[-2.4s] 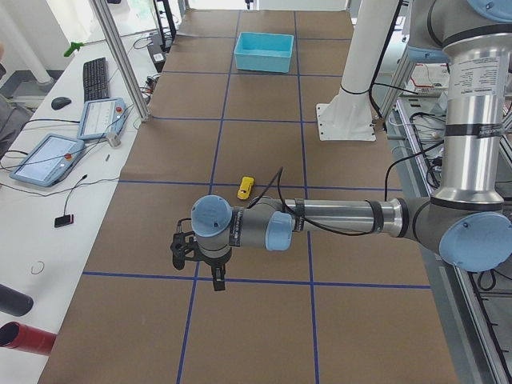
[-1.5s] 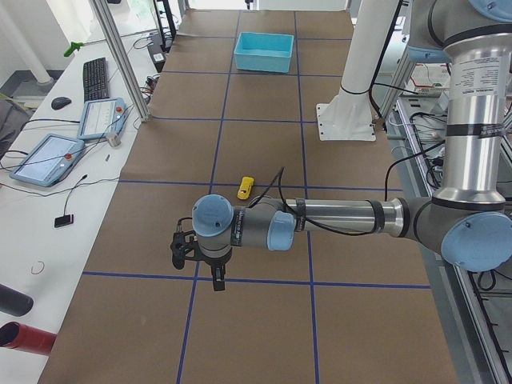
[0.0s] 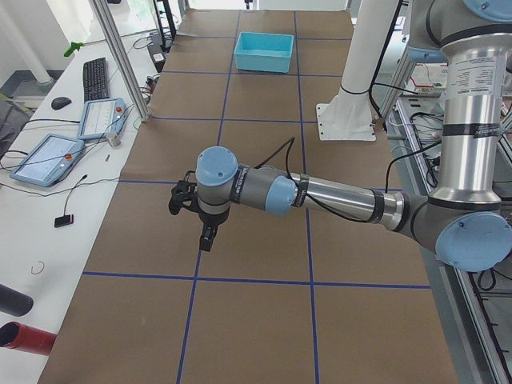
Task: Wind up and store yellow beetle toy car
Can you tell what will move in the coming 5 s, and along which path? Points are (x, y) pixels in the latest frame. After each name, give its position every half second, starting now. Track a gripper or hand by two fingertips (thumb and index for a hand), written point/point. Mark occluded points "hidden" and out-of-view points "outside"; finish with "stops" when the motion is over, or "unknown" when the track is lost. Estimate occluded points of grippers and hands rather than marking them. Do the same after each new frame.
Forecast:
robot's left gripper: (208, 240)/(218, 214) (220, 202)/(234, 182) (234, 177)/(252, 164) (245, 168)/(265, 160) (246, 168)/(267, 165) (243, 171)/(265, 172) (236, 172)/(257, 174) (231, 174)/(252, 176) (233, 175)/(253, 177) (234, 178)/(254, 180) (234, 183)/(254, 185)

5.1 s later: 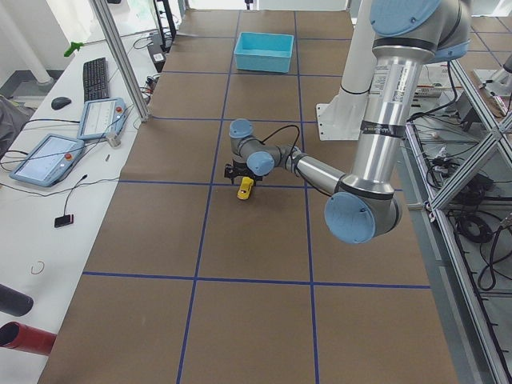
yellow beetle toy car: (246, 188) (244, 187) (242, 186) (240, 186) (242, 185) (244, 185) (246, 186) (245, 189) (245, 191) (245, 195) (244, 199)
robot's left gripper: (234, 183)/(254, 185) (236, 184)/(254, 186) (240, 182)/(249, 183) (236, 182)/(246, 183) (238, 182)/(248, 183) (241, 179)/(251, 180) (241, 181)/(251, 181) (242, 183)/(252, 183) (241, 186)/(251, 186) (241, 188)/(251, 188) (240, 193)/(250, 193)

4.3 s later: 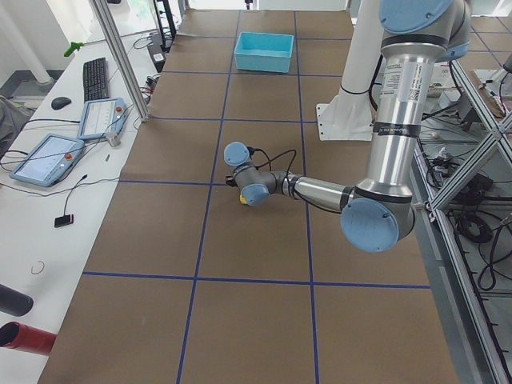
yellow beetle toy car: (245, 193) (244, 198) (243, 206) (242, 214) hidden hidden (251, 158) (254, 136) (261, 94) (263, 78) (263, 78)
robot's left gripper: (241, 188)/(251, 188) (240, 191)/(250, 191) (241, 200)/(251, 200) (237, 212)/(247, 213) (234, 225)/(245, 226) (231, 235)/(244, 236) (229, 240)/(252, 241) (227, 239)/(250, 240) (221, 229)/(244, 222) (221, 235)/(239, 220) (217, 250)/(229, 228)

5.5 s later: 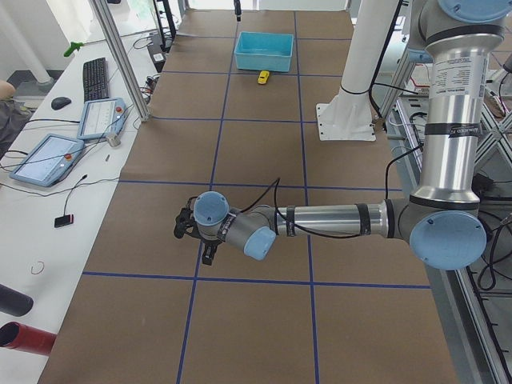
human hand: outside outside outside outside outside outside outside (1, 117)/(2, 124) (8, 114)/(12, 122) (14, 113)/(19, 121) (17, 114)/(21, 121)
robot's left gripper: (210, 257)/(218, 232) (214, 260)/(218, 234) (226, 267)/(225, 239) (240, 270)/(237, 242) (244, 276)/(240, 247) (246, 280)/(241, 251) (247, 288)/(242, 259) stops
robot's right gripper: (240, 24)/(238, 18) (234, 44)/(228, 36) (243, 57)/(234, 51) (254, 67)/(241, 63) (253, 65)/(240, 61) (259, 71)/(245, 67) (265, 75)/(251, 73) (269, 78)/(255, 76) (271, 80)/(257, 78) (271, 80)/(257, 78) (269, 80)/(262, 80)

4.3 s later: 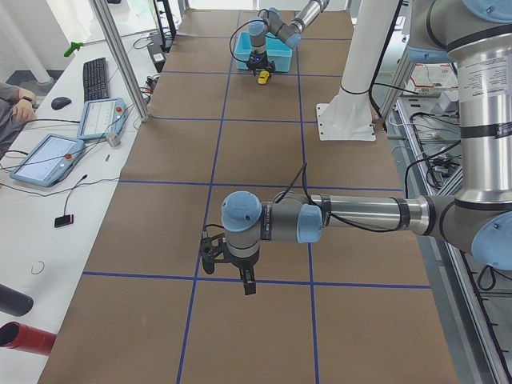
yellow beetle toy car: (263, 78) (264, 71) (264, 65) (264, 58) (263, 52) (262, 46) (260, 48) (260, 50) (261, 52) (262, 54) hidden
robot's right gripper: (271, 80)/(257, 78) (270, 81)/(260, 79) (270, 76)/(263, 75) (269, 59)/(262, 58) (270, 50)/(262, 50) (268, 49)/(261, 49) (266, 53)/(259, 53) (265, 56)/(259, 55) (266, 57)/(259, 57) (267, 57)/(259, 57) (269, 53)/(255, 52)

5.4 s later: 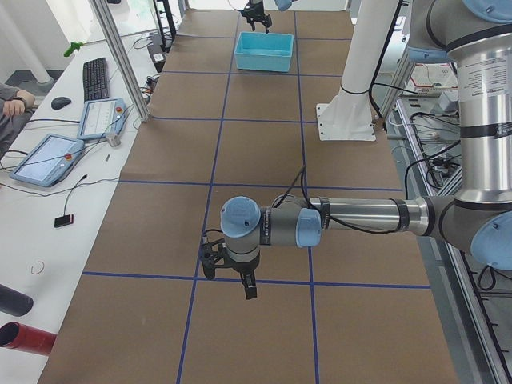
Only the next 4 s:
human hand: (5, 110)/(9, 117) outside outside outside outside (26, 117)/(34, 122) stops
robot's right gripper: (268, 37)/(256, 35) (269, 11)/(261, 7) outside outside outside outside outside stops

